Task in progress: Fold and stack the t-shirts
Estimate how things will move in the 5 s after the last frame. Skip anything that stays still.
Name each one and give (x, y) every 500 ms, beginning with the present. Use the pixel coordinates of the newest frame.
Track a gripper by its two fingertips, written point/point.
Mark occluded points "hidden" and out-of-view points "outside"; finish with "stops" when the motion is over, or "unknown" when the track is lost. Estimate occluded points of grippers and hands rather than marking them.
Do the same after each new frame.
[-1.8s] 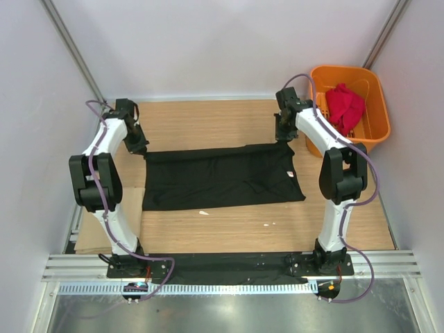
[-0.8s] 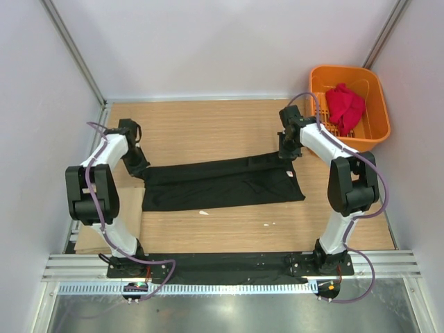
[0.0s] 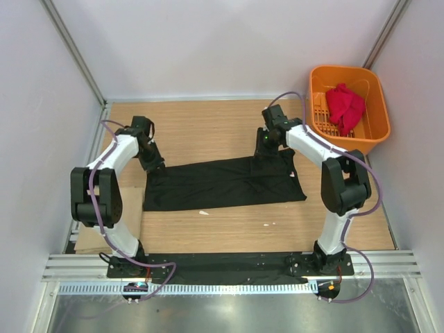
black t-shirt: (227, 182) (226, 183) (226, 183) (226, 182) (222, 173) (219, 165) (229, 167) (243, 174) (243, 172) (240, 168) (240, 168)
robot's left gripper: (160, 173)/(164, 171) (156, 187)/(161, 185) (155, 164)/(165, 159) (153, 169)/(166, 163) (155, 174)/(176, 166) (180, 172)/(201, 172) (189, 193)/(209, 191) (232, 197)/(251, 189) (199, 187)/(217, 177) (196, 210)/(207, 204) (196, 221)/(205, 217)
robot's right gripper: (255, 157)/(260, 158) (257, 166)/(271, 171) (259, 161)/(276, 176) (256, 163)/(272, 177) (242, 137)/(262, 142) (239, 108)/(262, 109) (256, 134)/(280, 136) (243, 132)/(264, 132) (237, 134)/(256, 132) (227, 129)/(247, 127) (255, 181)/(270, 183)

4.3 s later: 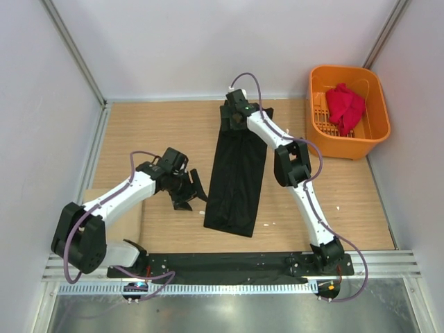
robot's left gripper: (193, 209)/(208, 200) (196, 221)/(204, 217) (199, 217)/(211, 214) (201, 223)/(210, 222) (203, 223)/(212, 222) (206, 222)/(206, 222) (201, 224)/(202, 224) (201, 212)/(214, 212) (209, 214)/(224, 215) (214, 214)/(228, 215) (226, 219)/(239, 218)
robot's right gripper: (226, 129)/(246, 126) (249, 143)/(265, 143) (246, 213)/(264, 216) (243, 225)/(255, 227) (244, 226)/(254, 228) (250, 228)/(252, 229) (256, 233)/(256, 233) (241, 222)/(258, 224) (238, 219)/(254, 221) (242, 219)/(257, 222) (245, 218)/(259, 221)

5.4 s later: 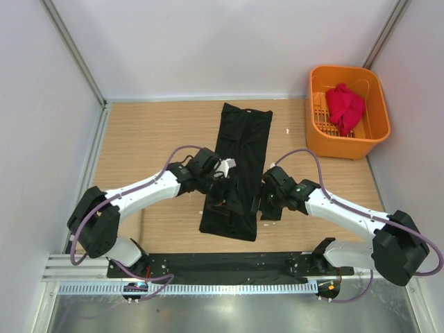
black t-shirt: (237, 172) (237, 172) (237, 172) (237, 172) (236, 174) (237, 176) (237, 178) (237, 179) (238, 173) (239, 161) (239, 154)
robot's left gripper: (230, 213)/(243, 212) (198, 220)/(211, 219) (200, 225)/(211, 225) (202, 227)/(208, 227) (203, 231)/(203, 231) (205, 232)/(205, 232) (208, 235)/(208, 235) (208, 236)/(208, 236) (210, 226)/(210, 226) (220, 171)/(220, 171) (219, 155)/(219, 155)
robot's right gripper: (247, 213)/(261, 218) (251, 222)/(260, 225) (252, 227)/(259, 229) (251, 228)/(257, 230) (254, 231)/(254, 231) (251, 232)/(260, 235) (249, 237)/(257, 240) (253, 241)/(258, 243) (256, 230)/(256, 230) (261, 181)/(261, 181) (260, 157)/(260, 157)

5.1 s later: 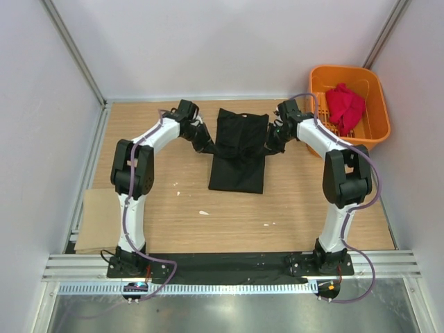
robot's left gripper: (220, 153)/(220, 153) (218, 149)/(221, 147) (205, 141)/(211, 138) (223, 158)/(227, 156) (222, 165)/(227, 163) (222, 179)/(225, 177) (219, 176)/(225, 173) (221, 168)/(226, 165) (218, 174)/(223, 172) (213, 174)/(220, 171) (207, 183)/(217, 179)
robot's right gripper: (260, 155)/(260, 155) (259, 153)/(261, 154) (257, 143)/(268, 147) (249, 157)/(252, 159) (243, 164)/(247, 165) (251, 171)/(251, 171) (255, 148)/(263, 150) (246, 155)/(252, 157) (256, 146)/(256, 146) (264, 143)/(275, 145) (262, 172)/(275, 176)

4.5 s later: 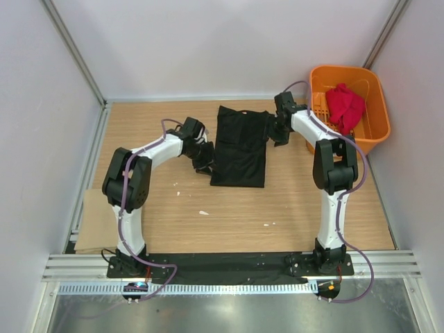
black t-shirt: (240, 148) (240, 148) (240, 148) (240, 148) (240, 148) (238, 149) (229, 167) (218, 193) stops
robot's left gripper: (213, 174)/(220, 171) (207, 183)/(217, 179) (211, 148)/(219, 144) (214, 149)/(222, 146) (219, 145)/(223, 144) (224, 137)/(224, 137) (219, 161)/(220, 161) (195, 198)/(208, 194) (168, 188)/(181, 177) (169, 202)/(180, 188) (172, 208)/(183, 192)
robot's right gripper: (264, 143)/(275, 145) (262, 172)/(275, 176) (257, 143)/(265, 145) (255, 143)/(263, 145) (256, 144)/(263, 146) (259, 137)/(259, 137) (257, 168)/(258, 168) (251, 206)/(258, 207) (225, 157)/(238, 157) (204, 150)/(215, 149) (195, 158)/(202, 156)

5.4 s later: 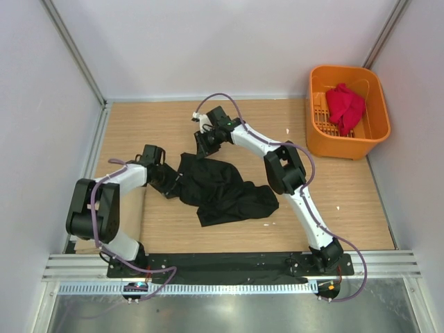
black t-shirt: (222, 192) (223, 182) (220, 160) (220, 160) (220, 160) (220, 160) (219, 160) (214, 177) (214, 178) (215, 173) (216, 164)
robot's left gripper: (179, 194)/(186, 185) (184, 158)/(184, 158) (197, 121)/(202, 119) (182, 128)/(196, 123) (215, 174)/(231, 173) (211, 182)/(223, 181) (210, 184)/(210, 184) (176, 230)/(190, 226) (192, 196)/(203, 192) (201, 168)/(204, 167) (193, 155)/(207, 152)
robot's right gripper: (197, 160)/(200, 158) (216, 150)/(216, 150) (237, 122)/(239, 123) (246, 131)/(261, 132) (258, 185)/(268, 186) (262, 191)/(267, 191) (263, 190)/(263, 190) (254, 241)/(262, 239) (240, 183)/(251, 183) (230, 162)/(230, 162) (231, 147)/(240, 148)

